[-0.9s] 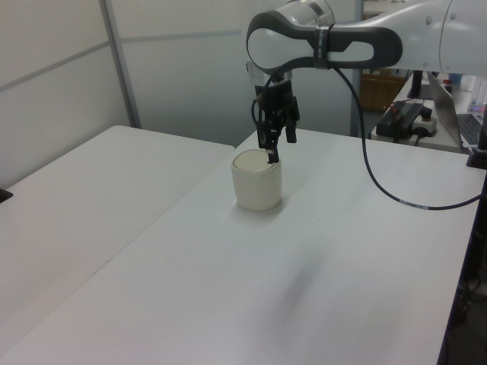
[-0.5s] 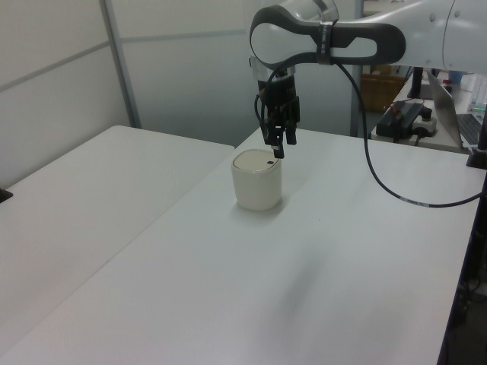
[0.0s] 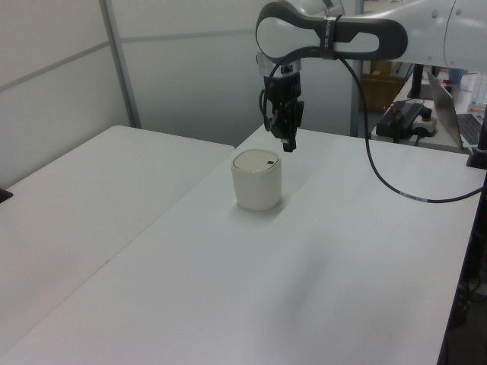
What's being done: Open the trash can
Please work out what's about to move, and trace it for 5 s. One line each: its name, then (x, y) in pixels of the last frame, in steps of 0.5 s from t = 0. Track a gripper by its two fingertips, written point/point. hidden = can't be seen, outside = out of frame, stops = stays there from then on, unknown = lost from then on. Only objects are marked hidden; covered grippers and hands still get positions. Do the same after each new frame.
gripper: (292, 149)/(289, 152) (267, 145)/(267, 145) (264, 150)/(264, 150) (277, 159)/(277, 159) (272, 141)/(272, 141) (280, 130)/(278, 131) (286, 132)/(278, 136) (280, 135)/(265, 147) (277, 139)/(260, 158) (281, 144)/(263, 162) (280, 145)/(262, 163)

